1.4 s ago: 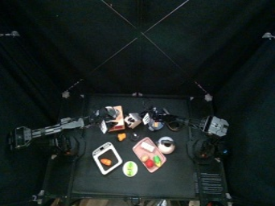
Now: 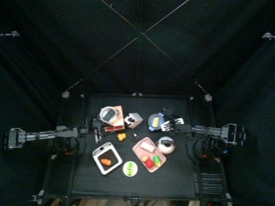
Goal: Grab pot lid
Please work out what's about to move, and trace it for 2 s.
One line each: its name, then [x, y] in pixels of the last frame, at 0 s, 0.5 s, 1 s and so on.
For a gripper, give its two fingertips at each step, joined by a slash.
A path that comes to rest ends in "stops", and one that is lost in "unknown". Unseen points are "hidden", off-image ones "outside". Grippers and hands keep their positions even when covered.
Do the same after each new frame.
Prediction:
robot's right gripper: [164, 123]/[167, 122] [171, 121]/[179, 120] [172, 120]/[180, 120] [172, 121]/[179, 121] [172, 122]/[178, 121]

